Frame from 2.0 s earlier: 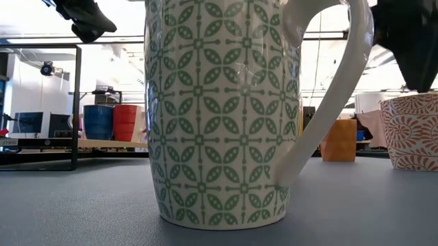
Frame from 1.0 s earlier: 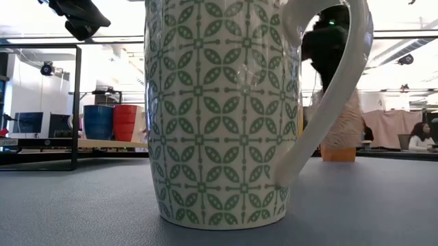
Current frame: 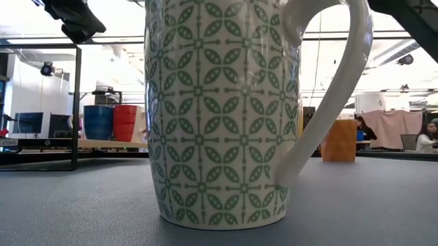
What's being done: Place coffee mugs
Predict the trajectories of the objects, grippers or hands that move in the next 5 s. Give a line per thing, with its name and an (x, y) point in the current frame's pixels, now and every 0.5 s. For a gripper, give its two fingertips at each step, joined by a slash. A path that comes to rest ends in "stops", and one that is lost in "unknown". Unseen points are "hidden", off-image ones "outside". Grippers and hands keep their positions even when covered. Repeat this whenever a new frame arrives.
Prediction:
red leaf-patterned mug: hidden hidden hidden hidden hidden hidden (159, 114) (133, 112) (90, 108) (76, 106) (74, 111)
robot's left gripper: (105, 32)/(105, 32) (110, 42)/(110, 42) (125, 60)/(122, 56) (164, 73)/(159, 71) (181, 105)/(175, 105) (188, 119)/(185, 120) (167, 105)/(167, 105) (118, 87)/(118, 87) (87, 92)/(87, 92) (88, 95)/(88, 95) (84, 104)/(84, 104)
robot's right gripper: (198, 114)/(198, 114) (186, 121)/(187, 123) (206, 72)/(207, 77) (260, 83)/(262, 88) (288, 101)/(290, 105) (286, 103)/(288, 107) stops

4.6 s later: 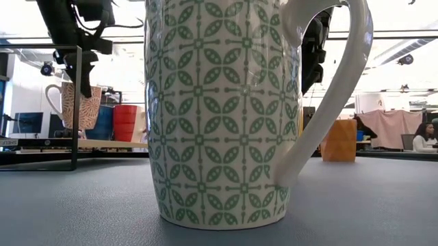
red leaf-patterned mug: (77, 106) (73, 113) (73, 116) stops
robot's left gripper: (88, 95)/(88, 95) (84, 103)/(84, 103) (85, 103)/(86, 103) (79, 104)/(80, 104) (79, 103)/(80, 103) (83, 103)/(84, 104) (83, 103)/(84, 104) (85, 98)/(87, 100) (98, 86)/(100, 85) (118, 75)/(120, 72) (119, 74)/(120, 72)
robot's right gripper: (283, 103)/(285, 107) (283, 103)/(285, 107) (283, 103)/(285, 107) (283, 103)/(285, 107) (283, 103)/(285, 107) (283, 103)/(285, 107) (283, 103)/(285, 107) (283, 103)/(285, 107) (273, 99)/(275, 103) (237, 88)/(239, 92) (227, 116)/(228, 115)

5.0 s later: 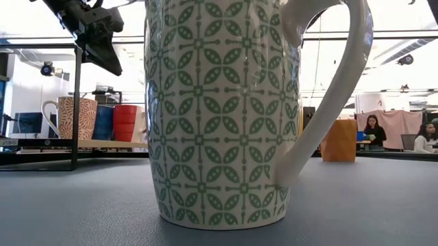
robot's left gripper: (119, 74)/(120, 72) (120, 74)/(121, 72) (120, 74)/(121, 72) (120, 74)/(121, 72) (118, 75)/(119, 73) (119, 75)/(119, 72) (120, 77)/(120, 75) (130, 78)/(127, 76) (135, 92)/(129, 89) (155, 109)/(149, 108) (157, 121)/(154, 122)
robot's right gripper: (227, 116)/(228, 115) (221, 123)/(221, 122) (220, 132)/(220, 132) (191, 102)/(191, 102) (174, 121)/(174, 121) (167, 127)/(167, 127) (165, 121)/(165, 123) (187, 106)/(188, 109) (196, 72)/(196, 77) (230, 71)/(230, 75) (254, 91)/(254, 95)

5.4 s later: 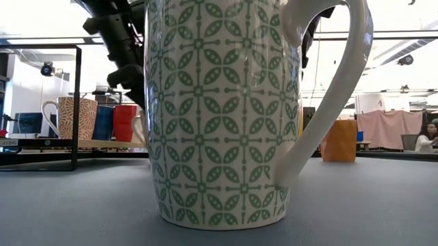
gray diamond-patterned mug: (163, 136) (147, 114) (131, 111) (122, 115) (118, 118) (123, 118) (119, 120) stops
robot's left gripper: (160, 116)/(159, 116) (148, 96)/(148, 96) (125, 96)/(125, 96) (119, 102)/(119, 102) (116, 104)/(116, 104) (122, 103)/(121, 103) (117, 105)/(116, 105) (115, 103)/(114, 103) (123, 91)/(122, 91) (142, 81)/(142, 81) (155, 67)/(154, 66)
robot's right gripper: (268, 100)/(269, 103) (277, 110)/(278, 113) (275, 113)/(276, 116) (275, 114)/(276, 116) (275, 114)/(276, 116) (273, 113)/(274, 116) (273, 113)/(274, 116) (273, 113)/(274, 116) (268, 108)/(269, 112) (266, 99)/(267, 104) (263, 79)/(262, 86)

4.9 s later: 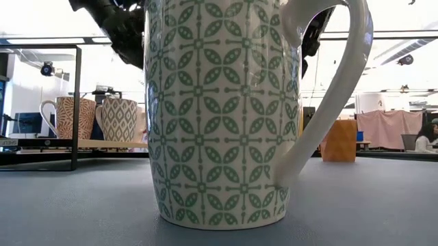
yellow and white mug: (282, 131) (282, 131) (283, 129) hidden hidden hidden hidden (171, 139) stops
robot's left gripper: (152, 72)/(152, 71) (157, 51)/(156, 49) (155, 41)/(154, 39) (153, 43)/(151, 41) (149, 47)/(147, 45) (140, 61)/(139, 59) (138, 64)/(136, 63) (136, 67)/(134, 66) (140, 81)/(136, 79) (162, 108)/(158, 108) (169, 123)/(167, 123)
robot's right gripper: (263, 84)/(263, 91) (271, 69)/(267, 78) (271, 104)/(266, 110) (251, 109)/(251, 109) (213, 88)/(213, 88) (185, 103)/(185, 103) (174, 120)/(174, 120) (175, 108)/(175, 109) (215, 80)/(216, 82) (266, 104)/(266, 105) (284, 121)/(285, 121)

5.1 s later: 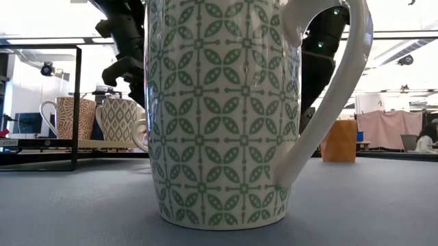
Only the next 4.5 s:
yellow and white mug: (171, 139) (142, 112) (90, 98) (63, 103) (47, 110) stops
robot's left gripper: (167, 123)/(166, 123) (141, 95)/(141, 95) (90, 86)/(90, 86) (64, 89)/(64, 89) (54, 100)/(54, 100) (58, 98)/(58, 98) (54, 99)/(54, 98) (55, 100)/(55, 99) (58, 95)/(59, 94) (53, 96)/(53, 96)
robot's right gripper: (286, 123)/(286, 124) (284, 126)/(285, 127) (278, 123)/(279, 124) (278, 123)/(279, 124) stops

